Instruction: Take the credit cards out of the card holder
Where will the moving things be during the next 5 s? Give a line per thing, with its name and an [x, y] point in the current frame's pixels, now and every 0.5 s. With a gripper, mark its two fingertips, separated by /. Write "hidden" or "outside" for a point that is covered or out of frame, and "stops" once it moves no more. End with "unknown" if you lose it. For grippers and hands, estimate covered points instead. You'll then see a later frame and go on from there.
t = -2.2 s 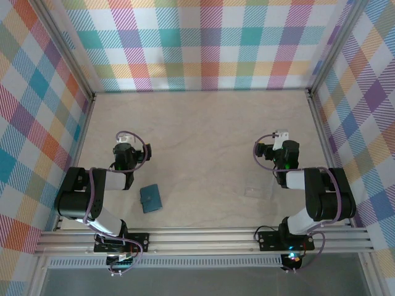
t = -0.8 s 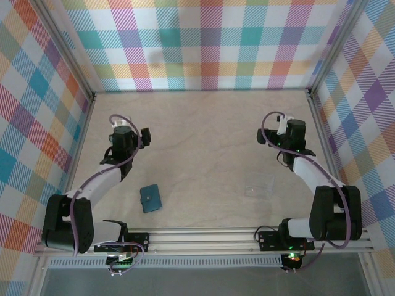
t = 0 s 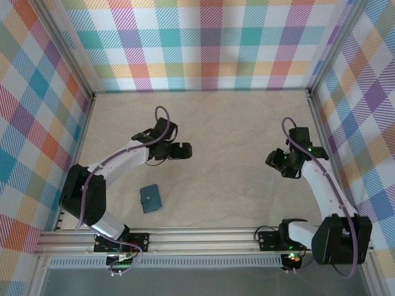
clear plastic tray: [259, 185] [259, 185] [259, 185] [259, 185] [259, 184] [257, 181] [227, 161] [213, 150] [207, 143] stops
robot's left gripper: [169, 154]/[188, 153] [213, 165]/[227, 167] [234, 174]/[245, 175] [243, 176]/[250, 177] [245, 177]/[249, 178] [242, 175]/[243, 175] [213, 159]/[213, 159] [189, 139]/[189, 139] [192, 139]/[192, 139] [189, 137]/[195, 137] [167, 147]/[173, 146]
robot's right gripper: [269, 163]/[278, 168] [271, 178]/[280, 185] [272, 176]/[280, 184] [273, 176]/[281, 183] [272, 176]/[281, 183] [271, 176]/[280, 183] [251, 164]/[260, 169] [233, 150]/[243, 154] [233, 150]/[243, 154] [231, 151]/[241, 155] [208, 154]/[218, 157]

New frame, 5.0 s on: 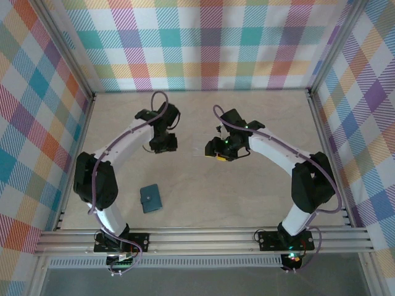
teal card holder: [151, 198] [151, 198] [151, 198] [152, 198] [163, 194] [191, 183] [195, 181] stops
robot's left gripper: [164, 151]/[171, 150] [142, 185]/[152, 180] [137, 193]/[157, 182] [141, 201]/[162, 193] [151, 200]/[168, 195] [185, 184]/[203, 184] [186, 182]/[206, 182] [187, 175]/[207, 174] [178, 178]/[190, 176] [182, 179]/[191, 177] [183, 180]/[191, 179]
robot's right gripper: [207, 155]/[217, 158] [199, 156]/[209, 158] [199, 156]/[208, 159] [199, 157]/[209, 159] [200, 158]/[210, 160] [219, 159]/[229, 162] [221, 161]/[231, 165] [216, 161]/[226, 165] [204, 170]/[212, 174] [202, 176]/[208, 179] [202, 177]/[205, 178]

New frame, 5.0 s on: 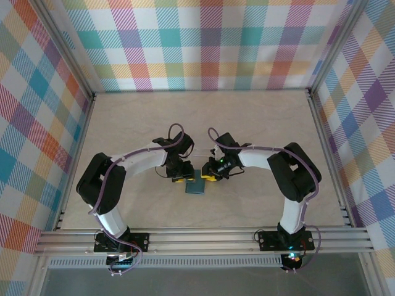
teal card holder: [196, 181] [195, 181] [195, 181] [195, 181] [195, 181] [198, 181] [205, 182] stops
robot's left gripper: [183, 180]/[191, 179] [187, 180]/[194, 179] [192, 183]/[200, 182] [190, 182]/[197, 183] [193, 182]/[194, 182] [185, 179]/[185, 179] [186, 183]/[186, 183] stops
robot's right gripper: [202, 177]/[205, 178] [204, 178]/[204, 178] [204, 178]/[204, 178] [204, 178]/[204, 178] [204, 178]/[205, 178] [208, 178]/[208, 178] [209, 176]/[219, 178] [198, 173]/[217, 175] stops

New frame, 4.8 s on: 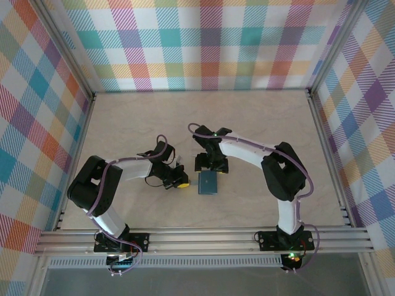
teal card holder: [207, 182] [207, 182] [207, 183] [207, 183] [207, 183] [207, 183] [208, 183] [212, 185] [208, 186] [199, 184] [200, 184]
robot's left gripper: [188, 184]/[188, 184] [188, 184]/[188, 184] [188, 184]/[188, 184] [188, 184]/[188, 184] [188, 184]/[188, 184] [188, 185]/[188, 185] [188, 185]/[188, 185] [185, 185]/[185, 185] [186, 182]/[186, 182] [192, 188]/[192, 188] [199, 181]/[199, 181]
robot's right gripper: [201, 171]/[219, 172] [201, 173]/[219, 174] [204, 169]/[222, 170] [206, 171]/[224, 173] [203, 172]/[220, 175] [202, 171]/[219, 175] [206, 170]/[218, 173] [214, 173]/[224, 175] [206, 174]/[215, 176] [196, 170]/[204, 174] [199, 172]/[213, 179]

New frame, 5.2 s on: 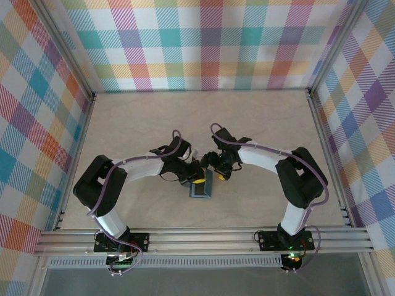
robot's left gripper: [205, 180]/[205, 180] [217, 186]/[218, 186] [213, 188]/[213, 188] [193, 176]/[193, 176] [186, 186]/[187, 186] [188, 187]/[188, 187] [189, 188]/[190, 188] [183, 185]/[185, 185] [185, 183]/[186, 183] stops
robot's right gripper: [202, 169]/[216, 176] [220, 171]/[233, 179] [225, 180]/[228, 182] [213, 170]/[215, 171] [218, 174]/[229, 172] [216, 177]/[218, 176] [216, 180]/[221, 180] [216, 173]/[220, 173] [214, 169]/[223, 169] [200, 173]/[207, 174] [208, 187]/[212, 187]

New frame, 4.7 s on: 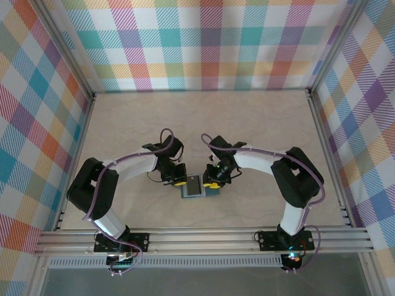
robot's right gripper: [205, 184]/[210, 186] [208, 185]/[213, 186] [201, 180]/[206, 182] [201, 182]/[205, 184] [202, 183]/[206, 184] [201, 179]/[205, 180] [198, 181]/[201, 182] [200, 182]/[205, 183] [196, 180]/[201, 181] [197, 181]/[202, 183] [201, 179]/[207, 181]

